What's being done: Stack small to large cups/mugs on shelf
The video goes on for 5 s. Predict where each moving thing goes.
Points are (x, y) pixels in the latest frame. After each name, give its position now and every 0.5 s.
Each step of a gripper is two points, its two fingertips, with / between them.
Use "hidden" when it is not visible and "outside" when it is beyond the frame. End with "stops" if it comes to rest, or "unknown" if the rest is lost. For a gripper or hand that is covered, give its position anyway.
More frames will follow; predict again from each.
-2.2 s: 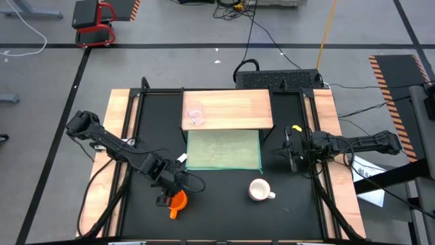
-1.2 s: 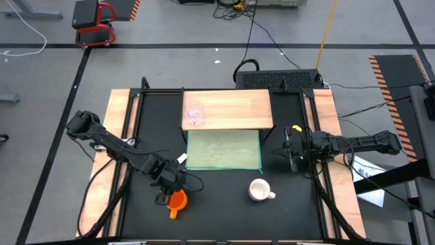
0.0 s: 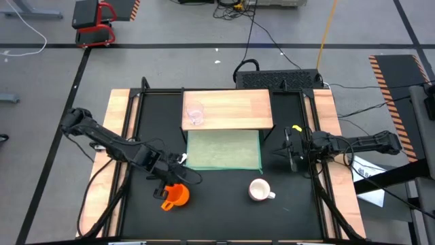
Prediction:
orange mug: (176, 195) (175, 188) (172, 182) (168, 175) (163, 164) (158, 157) (158, 158) (162, 159) (176, 153) (194, 134) (209, 114)
left gripper: (173, 186)/(175, 184) (173, 177)/(175, 175) (170, 170)/(172, 168) (166, 162)/(167, 160) (158, 152)/(160, 150) (153, 146)/(154, 144) (152, 146)/(154, 144) (155, 147)/(156, 145) (167, 141)/(167, 139) (185, 122)/(186, 120) (204, 101)/(205, 99)

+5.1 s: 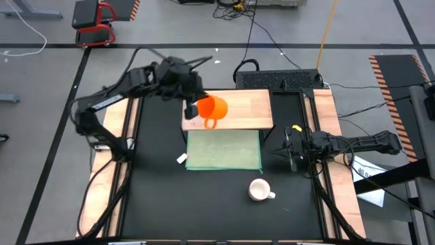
orange mug: (212, 110) (219, 103) (220, 103) (219, 110) (219, 113) stops
left gripper: (207, 97)/(209, 95) (215, 91)/(217, 89) (218, 92)/(220, 90) (218, 100)/(220, 97) (218, 103)/(219, 100) (217, 103)/(218, 101) (215, 104)/(217, 102) (215, 105)/(217, 103) (216, 106)/(217, 102) stops

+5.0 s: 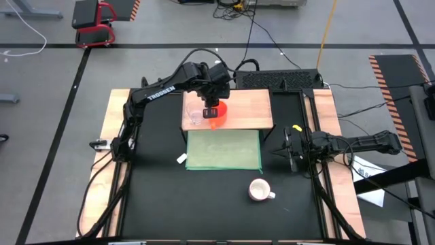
left gripper: (216, 106)/(218, 99) (209, 102)/(211, 95) (198, 97)/(200, 90) (189, 95)/(191, 88) (181, 100)/(182, 95) (172, 105)/(173, 102) (167, 111)/(167, 109) (167, 122)/(167, 119) (170, 133)/(170, 131) (172, 137)/(172, 135) (174, 140)/(174, 138)

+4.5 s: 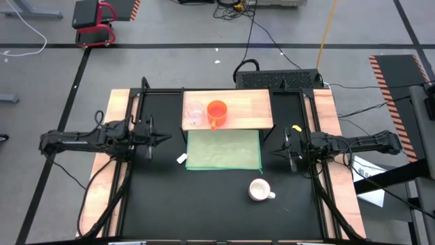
right gripper: (271, 153)/(271, 151) (271, 153)/(271, 151) (271, 153)/(271, 151) (271, 153)/(271, 151) (272, 156)/(271, 154) (272, 165)/(272, 163) (271, 174)/(268, 170) (263, 181)/(258, 173) (263, 184)/(258, 174) (262, 186)/(257, 175) (260, 187)/(255, 177)

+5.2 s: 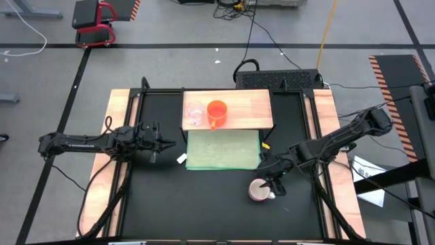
white patterned mug: (260, 190) (260, 190) (257, 186) (251, 163) (251, 150) (259, 147) (263, 147) (264, 148) (263, 144) (260, 133) (259, 108)
right gripper: (260, 187)/(255, 178) (258, 184)/(256, 181) (252, 177)/(251, 174) (249, 153)/(247, 151) (251, 140)/(250, 137) (262, 136)/(261, 133) (266, 137)/(266, 134) (268, 139)/(267, 136) (268, 135)/(268, 132) (268, 123)/(268, 120) (266, 99)/(266, 96)

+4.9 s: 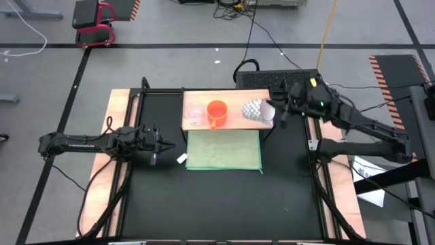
white patterned mug: (259, 111) (257, 96) (258, 93) (259, 97) (259, 101) (258, 103) (257, 105) stops
right gripper: (266, 102)/(266, 99) (262, 87)/(262, 84) (262, 84)/(262, 81) (262, 87)/(262, 84) (261, 91)/(261, 88) (260, 93)/(260, 90) (259, 95)/(259, 93) (258, 98)/(258, 95) (258, 101)/(259, 94) (261, 99)/(263, 92) (284, 105)/(285, 97)

